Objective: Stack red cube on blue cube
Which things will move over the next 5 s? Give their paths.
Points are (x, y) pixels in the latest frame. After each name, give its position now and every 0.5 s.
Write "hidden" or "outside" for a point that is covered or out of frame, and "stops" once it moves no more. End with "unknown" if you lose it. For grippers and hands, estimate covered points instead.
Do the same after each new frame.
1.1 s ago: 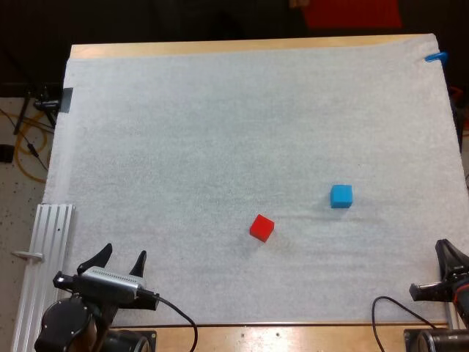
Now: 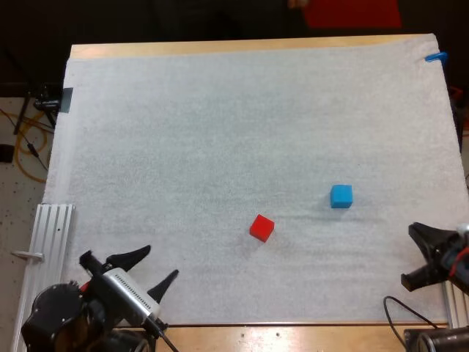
red cube: (262, 228) (262, 228) (262, 228) (262, 228) (262, 228) (262, 228) (263, 211) (293, 181) (324, 175) (341, 186) (341, 189)
robot's left gripper: (154, 268) (170, 267) stops
robot's right gripper: (417, 230) (357, 212) (292, 204) (269, 210) (260, 218) (262, 224) (259, 200) (294, 178) (341, 164) (346, 179) (345, 181)

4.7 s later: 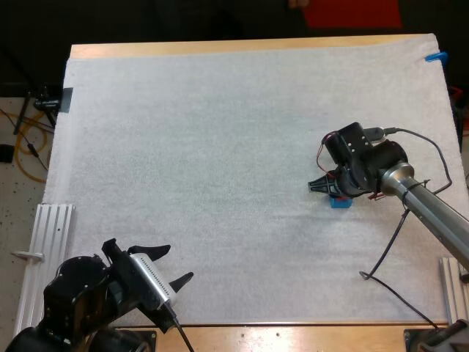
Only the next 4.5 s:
robot's left gripper: (173, 266) (173, 266) (173, 266) (173, 266) (167, 239) (131, 188) (127, 201) (118, 250) (121, 275) (131, 260)
robot's right gripper: (346, 181) (345, 181) (345, 181) (347, 179) (360, 154) (439, 129) outside outside (468, 245) (457, 247)

